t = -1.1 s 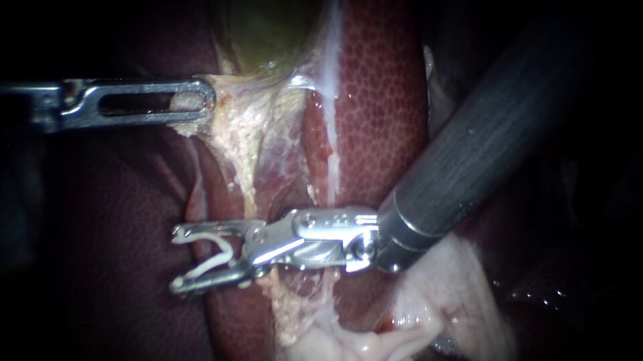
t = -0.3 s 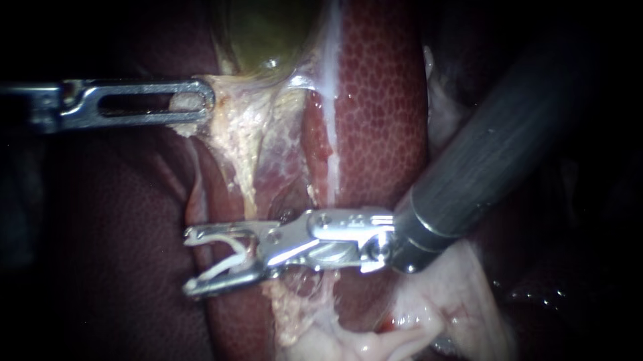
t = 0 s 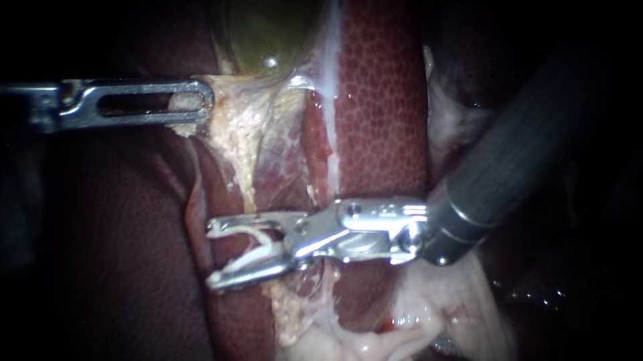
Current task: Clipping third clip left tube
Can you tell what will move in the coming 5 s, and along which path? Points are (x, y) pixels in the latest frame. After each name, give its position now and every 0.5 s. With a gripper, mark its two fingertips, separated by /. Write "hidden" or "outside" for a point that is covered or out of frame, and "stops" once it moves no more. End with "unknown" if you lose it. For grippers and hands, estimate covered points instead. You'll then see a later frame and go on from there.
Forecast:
white surgical clip: (241, 252) (293, 227) (299, 221) (279, 227) (270, 230) (261, 232) (246, 239) (231, 245) (230, 241) (234, 233) (237, 226)
right gripper: (208, 224)/(208, 285) (257, 201)/(259, 261) (265, 197)/(266, 255) (248, 204)/(246, 261) (240, 205)/(238, 262) (232, 206)/(230, 264) (215, 212)/(215, 270) (198, 217)/(200, 277) (197, 220)/(197, 267) (199, 222)/(198, 253) (201, 224)/(199, 239)

